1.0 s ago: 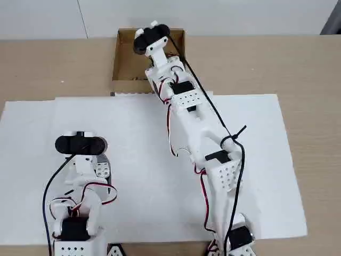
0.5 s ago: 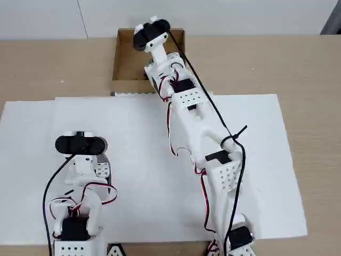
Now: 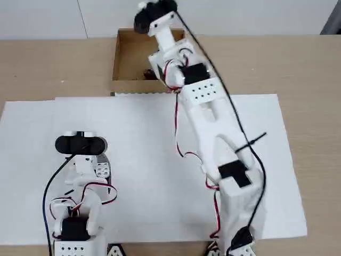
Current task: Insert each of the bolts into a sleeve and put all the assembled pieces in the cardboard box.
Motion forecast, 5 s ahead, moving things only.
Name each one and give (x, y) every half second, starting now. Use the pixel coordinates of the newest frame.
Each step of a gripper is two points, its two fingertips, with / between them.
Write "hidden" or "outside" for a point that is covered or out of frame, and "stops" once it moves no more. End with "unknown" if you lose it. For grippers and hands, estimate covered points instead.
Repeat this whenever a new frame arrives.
right gripper: (164, 57)/(175, 53) (206, 66)/(215, 64) (241, 93)/(251, 93) (254, 124)/(263, 125) (249, 144)/(256, 144) (239, 152)/(246, 152) (232, 153)/(238, 153) (231, 155)/(236, 155) stops

